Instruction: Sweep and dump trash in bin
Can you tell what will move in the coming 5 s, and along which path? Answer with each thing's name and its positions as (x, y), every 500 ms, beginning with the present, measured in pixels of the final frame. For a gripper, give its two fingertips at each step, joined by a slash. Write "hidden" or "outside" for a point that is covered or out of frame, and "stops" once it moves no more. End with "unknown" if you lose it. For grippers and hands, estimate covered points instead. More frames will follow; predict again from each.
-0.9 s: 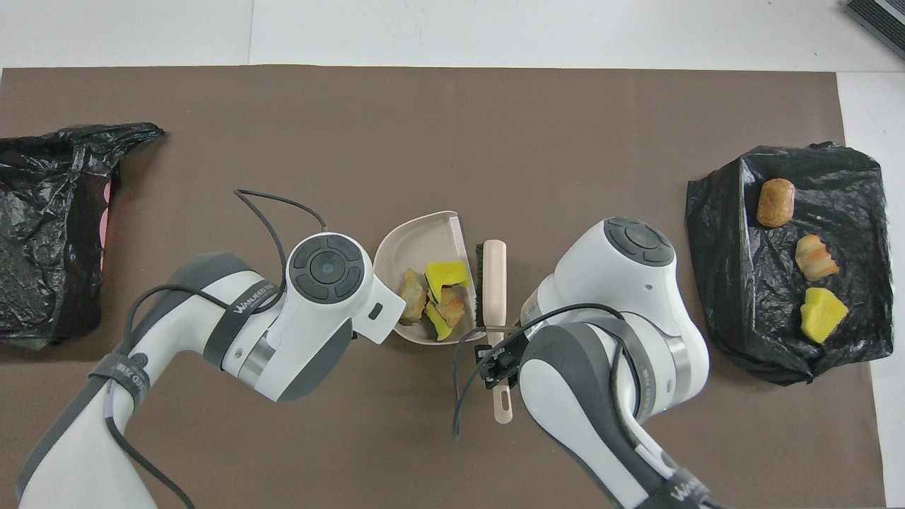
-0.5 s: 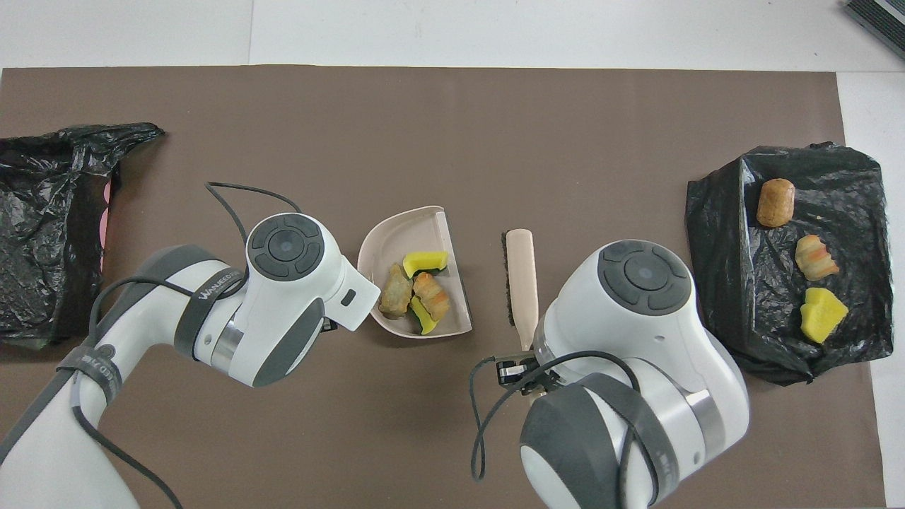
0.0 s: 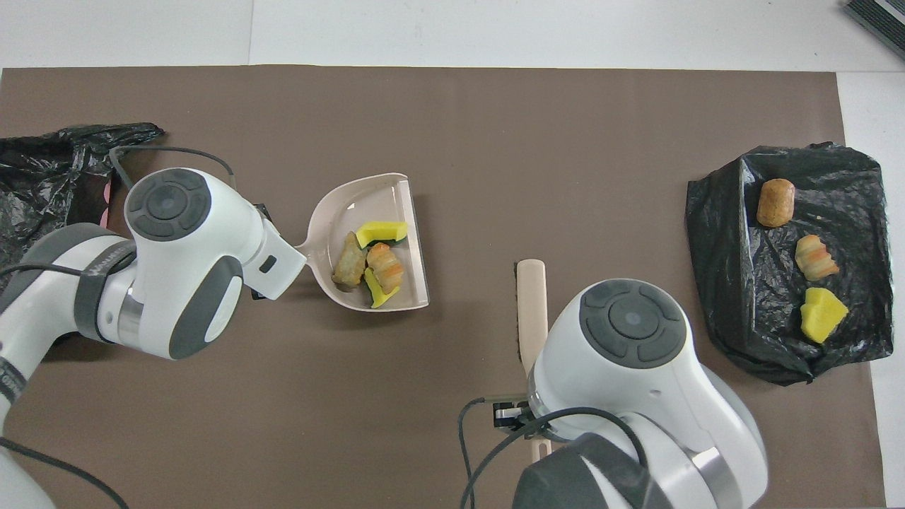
beige dustpan: (353, 246) (248, 211) (114, 185) (11, 181) hidden hidden hidden (40, 184) (153, 159) (320, 162) (425, 190)
beige hand brush: (536, 361) (491, 397) (479, 412) (475, 419) stops
yellow-green sponge piece: (380, 233) (273, 200) (137, 172) (18, 168) hidden hidden hidden hidden (1, 164) hidden (1, 164)
yellow-green sponge wedge: (379, 288) (276, 259) (147, 238) (28, 238) hidden (6, 304) stops
orange striped pastry: (385, 266) (278, 232) (145, 206) (24, 204) (22, 201) (21, 193) (21, 188) (21, 188) (21, 188) hidden (21, 188)
tan bread piece: (349, 263) (243, 237) (112, 217) (0, 222) hidden (4, 242) (4, 242) hidden (4, 242) hidden (4, 242)
robot's left gripper: (276, 266)/(273, 248) (164, 240)/(160, 221) (5, 228)/outside outside outside outside outside outside (83, 198)/(73, 180) (281, 222)/(264, 212) (411, 252)/(392, 250)
robot's right gripper: (549, 428)/(531, 428) (498, 458)/(481, 459) (491, 468)/(475, 468) (483, 473)/(468, 473) (494, 473)/(461, 474) (528, 394)/(471, 392) (596, 315)/(536, 312) (675, 252)/(608, 251) (781, 235)/(706, 231) (884, 252)/(801, 246) outside/(853, 265)

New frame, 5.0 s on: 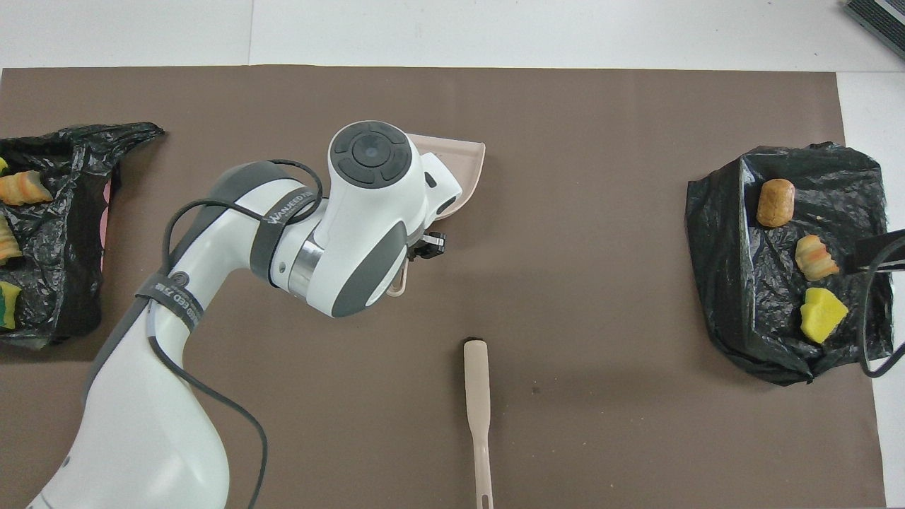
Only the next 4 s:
beige dustpan: (424, 189) (463, 198) stops
robot's left gripper: (410, 252)/(391, 249) (473, 253)/(455, 253) (482, 252)/(452, 253) (473, 238)/(420, 234) (358, 210)/(295, 202) (211, 219)/(133, 205) (102, 254)/(19, 237) (92, 261)/(8, 244) (91, 260)/(7, 243)
robot's right gripper: outside/(852, 264) outside/(860, 275) outside/(859, 274) outside/(853, 275) outside/(834, 286) stops

